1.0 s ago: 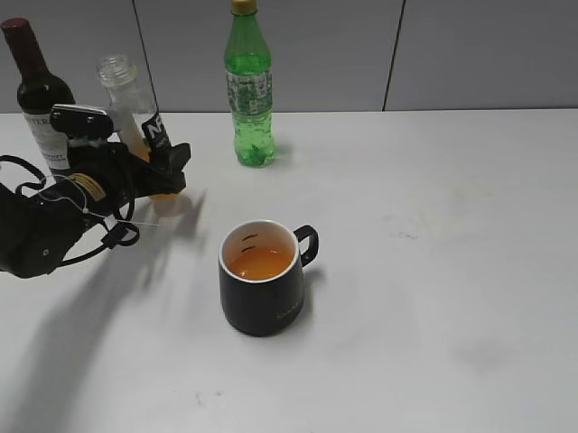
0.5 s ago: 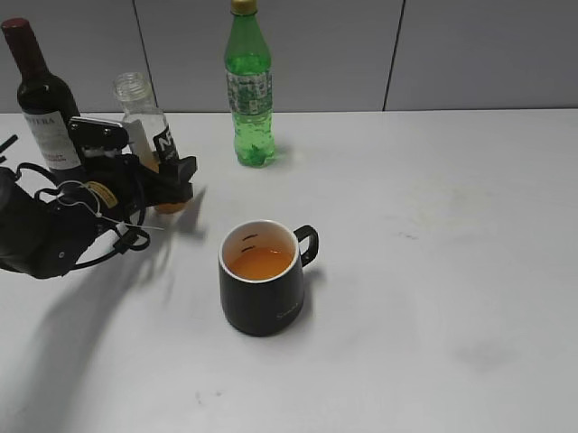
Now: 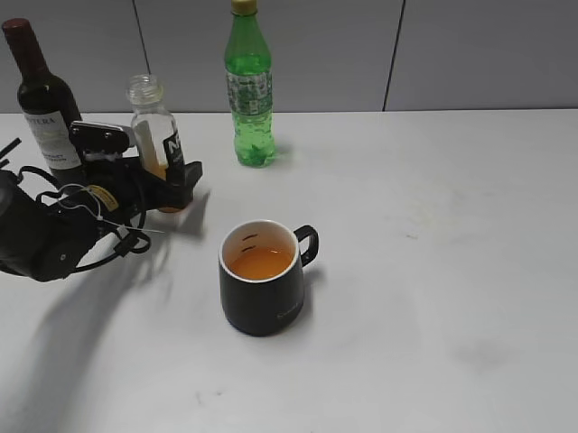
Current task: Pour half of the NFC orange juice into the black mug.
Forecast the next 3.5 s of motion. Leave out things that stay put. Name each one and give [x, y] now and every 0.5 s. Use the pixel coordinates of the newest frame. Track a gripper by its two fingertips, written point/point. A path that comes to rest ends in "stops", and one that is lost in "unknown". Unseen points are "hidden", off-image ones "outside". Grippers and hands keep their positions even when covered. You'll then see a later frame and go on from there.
robot's left gripper: [157, 158]/[198, 169] [145, 175]/[187, 186] [104, 181]/[153, 193] [20, 179]/[76, 197] outside outside stops

